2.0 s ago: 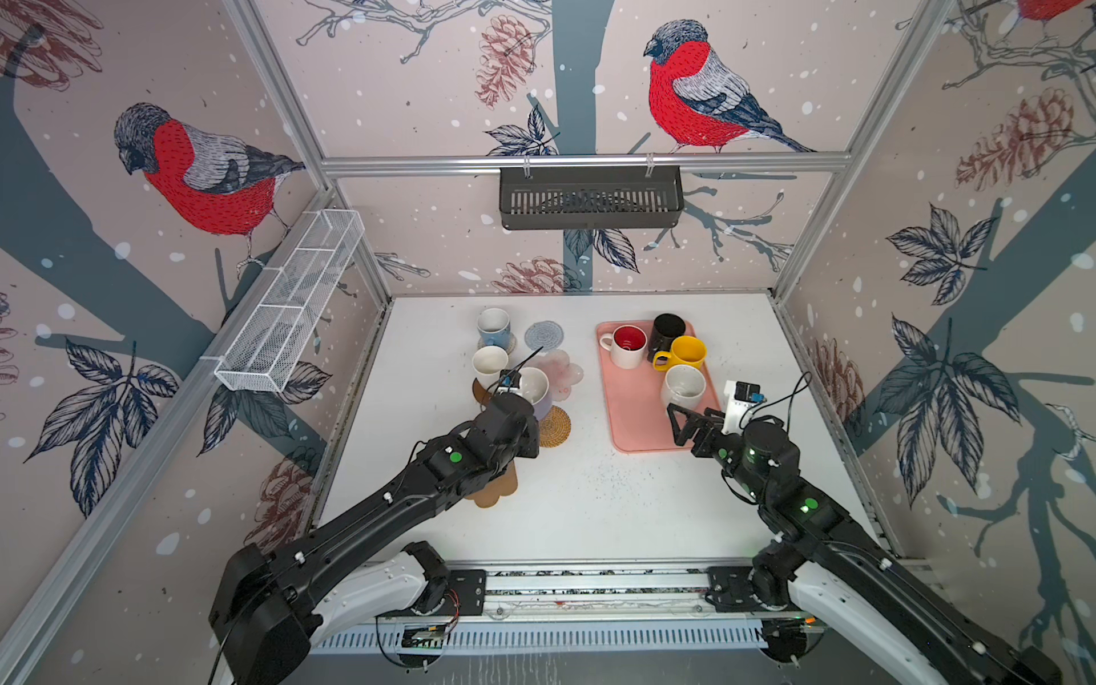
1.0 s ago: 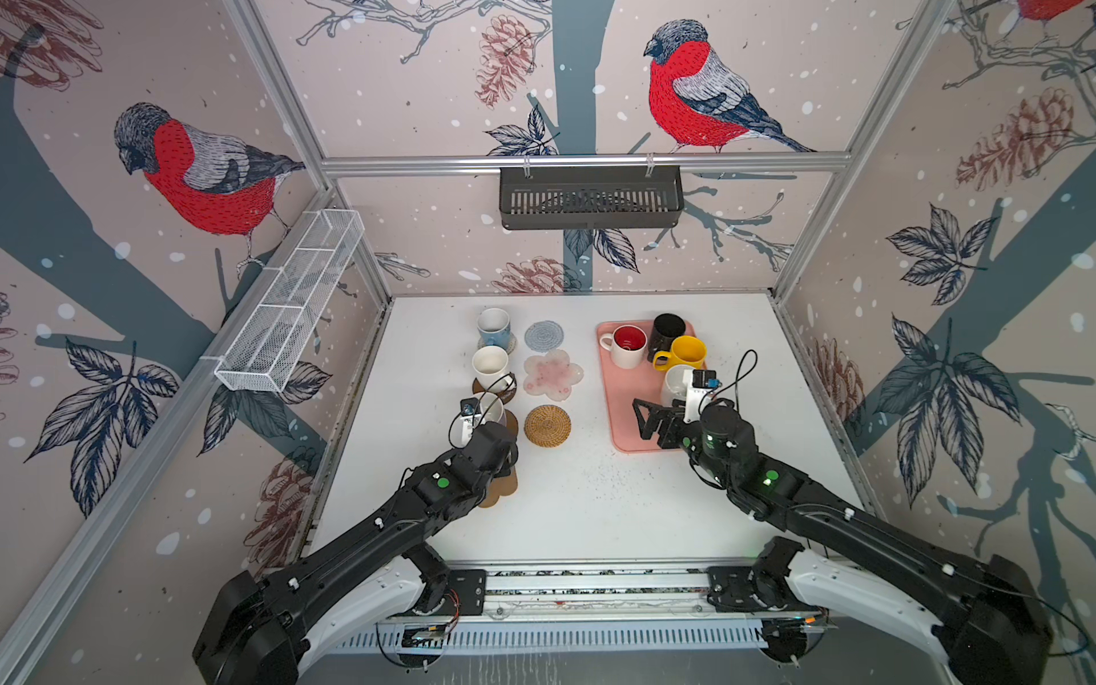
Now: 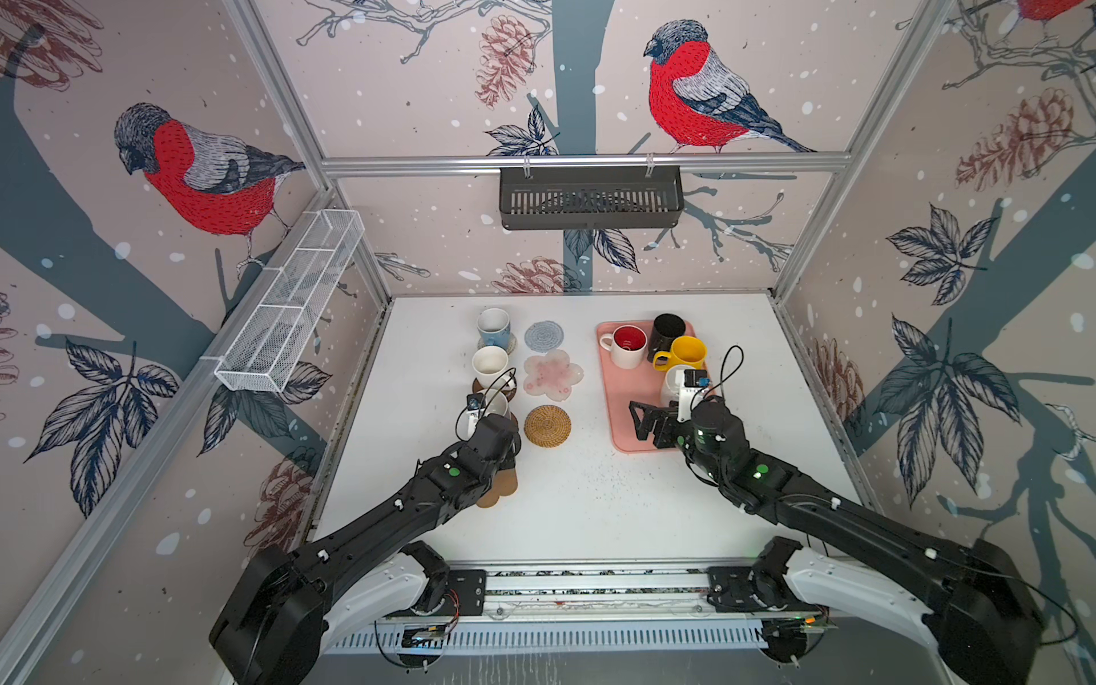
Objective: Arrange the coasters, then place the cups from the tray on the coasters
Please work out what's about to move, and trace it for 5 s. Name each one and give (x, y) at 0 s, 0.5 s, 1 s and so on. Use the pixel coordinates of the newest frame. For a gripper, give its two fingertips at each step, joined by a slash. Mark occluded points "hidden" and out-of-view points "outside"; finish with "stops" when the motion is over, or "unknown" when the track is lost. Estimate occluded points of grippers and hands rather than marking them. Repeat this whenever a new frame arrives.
left gripper: (490, 430)/(500, 432) (491, 432)/(501, 433) (491, 433)/(502, 435) (490, 432)/(506, 435) (488, 430)/(510, 433) (490, 425)/(517, 430) (505, 419)/(531, 423) (513, 413)/(537, 416) (513, 409)/(537, 412) (507, 408)/(531, 411) (504, 406)/(528, 410)
right gripper: (630, 402)/(639, 438) (631, 403)/(640, 438) (632, 404)/(641, 438) (635, 403)/(643, 438) (635, 404)/(644, 440) (642, 404)/(650, 440) (662, 410)/(663, 440) (663, 403)/(659, 426) (657, 393)/(653, 413) (650, 387)/(652, 408) (657, 390)/(662, 410)

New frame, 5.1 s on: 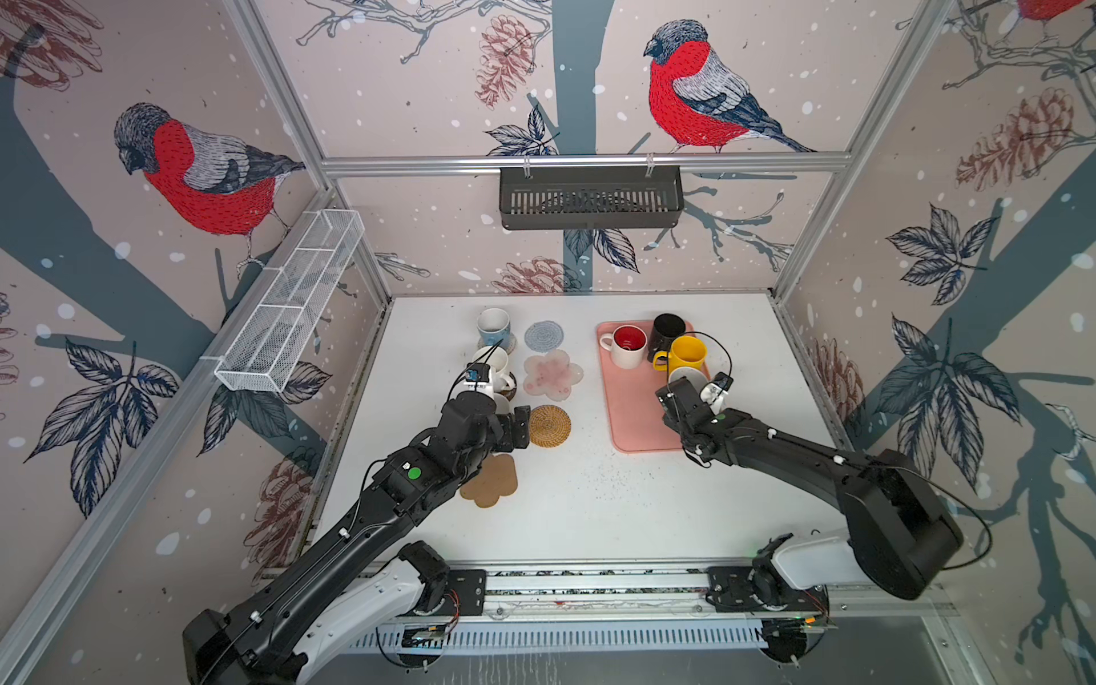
white speckled mug: (687, 392) (687, 392) (687, 392) (685, 392) (679, 394) (650, 401) (603, 408) (537, 439) (497, 466) (486, 474) (482, 473)
left gripper: (504, 406)/(528, 409) (504, 406)/(528, 409) (504, 406)/(528, 409) (502, 406)/(526, 409) (502, 406)/(526, 409) (493, 400)/(517, 402) (493, 372)/(515, 370) (489, 339)/(511, 334) (490, 339)/(511, 334) (492, 345)/(514, 341) (492, 351)/(513, 346)
right gripper: (659, 390)/(666, 411) (668, 389)/(670, 409) (671, 390)/(673, 406) (674, 393)/(676, 406) (676, 400)/(675, 412) (659, 417)/(654, 426) (617, 425)/(611, 434) (558, 447)/(551, 456) (519, 471)/(514, 480) (508, 478)/(503, 487) (504, 477)/(499, 486)

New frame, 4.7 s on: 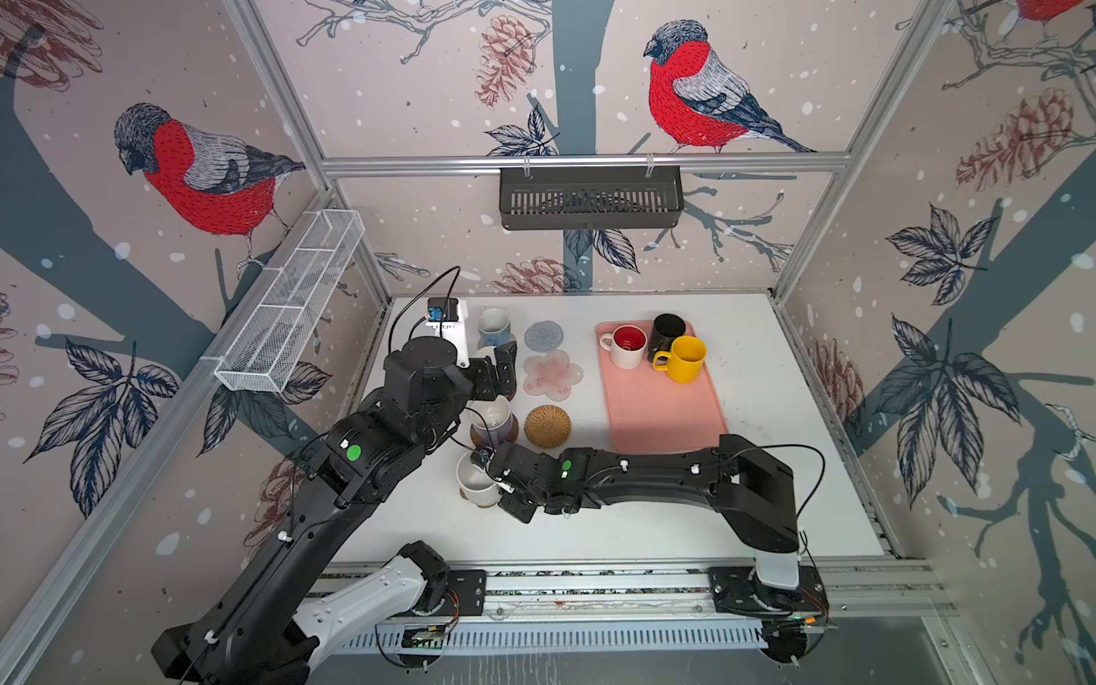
left gripper: (493, 348)/(515, 344) (491, 353)/(512, 348) (490, 354)/(510, 349) (488, 354)/(508, 349) (491, 351)/(511, 347) (512, 346)/(533, 344) (549, 339)/(567, 340) (575, 326)/(589, 332) (589, 310)/(600, 323) (593, 312)/(603, 326) (597, 318)/(604, 333)
right gripper: (504, 481)/(498, 490) (505, 474)/(500, 483) (505, 474)/(500, 483) (502, 471)/(494, 489) (510, 467)/(500, 493) (550, 458)/(555, 489) (618, 433)/(635, 470) (661, 414)/(671, 453) (672, 414)/(682, 452) stops

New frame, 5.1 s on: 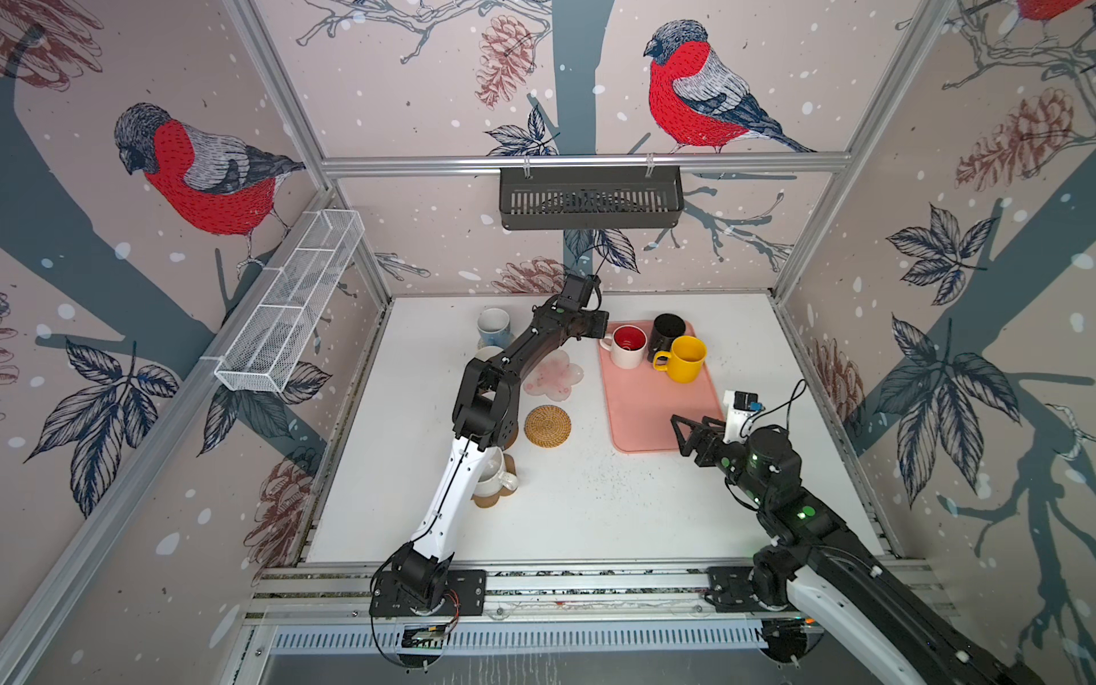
left gripper: (598, 319)/(605, 334) (598, 324)/(603, 341) (599, 330)/(602, 349) (602, 327)/(601, 347) (604, 326)/(602, 347) (607, 326)/(603, 347) (612, 332)/(606, 352) (617, 346)/(611, 367) (618, 347)/(611, 366) (625, 348)/(617, 367) (630, 353)/(623, 370)

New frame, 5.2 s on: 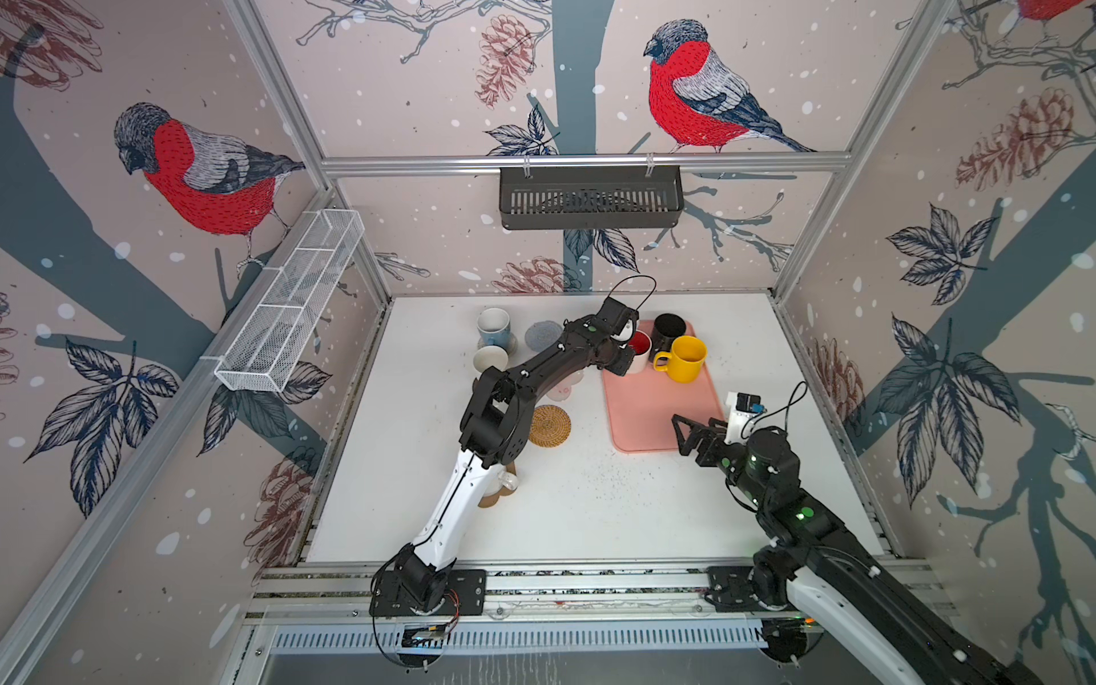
white mug with red interior: (632, 351) (629, 350) (626, 344) hidden hidden hidden hidden hidden hidden (543, 325) (543, 325)
left gripper: (630, 354)/(623, 370) (629, 356)/(622, 371) (626, 352)/(619, 367) (611, 346)/(604, 360) (587, 340)/(580, 352) (563, 335)/(556, 344) (553, 333)/(546, 341) (553, 334)/(546, 342) (555, 334)/(544, 342) (562, 329)/(545, 337) (586, 324)/(574, 341)

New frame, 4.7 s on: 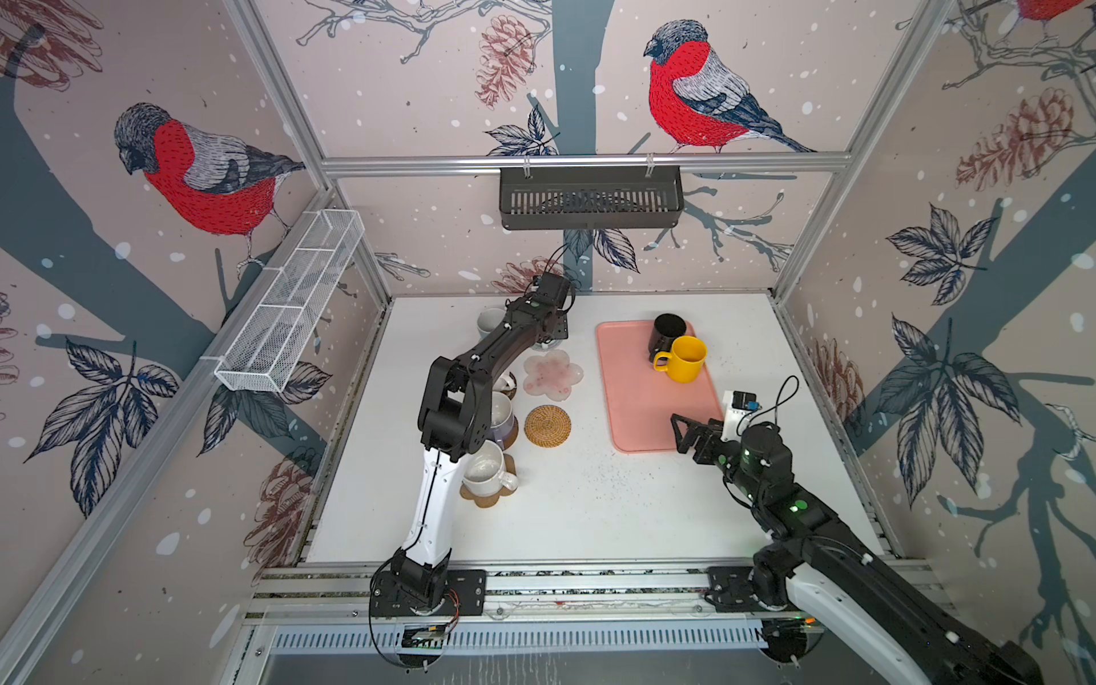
left gripper: (565, 325)/(546, 334) (599, 324)/(592, 346) (636, 343)/(626, 368) (639, 353)/(631, 380) (622, 373)/(615, 401) (603, 394)/(596, 422) (590, 404)/(584, 433) stops
right gripper: (671, 414)/(680, 450) (685, 401)/(692, 437) (687, 392)/(694, 424) (696, 380)/(697, 407) (695, 367)/(688, 385) (682, 359)/(671, 372) (671, 351)/(659, 363) (663, 344)/(652, 358) stops

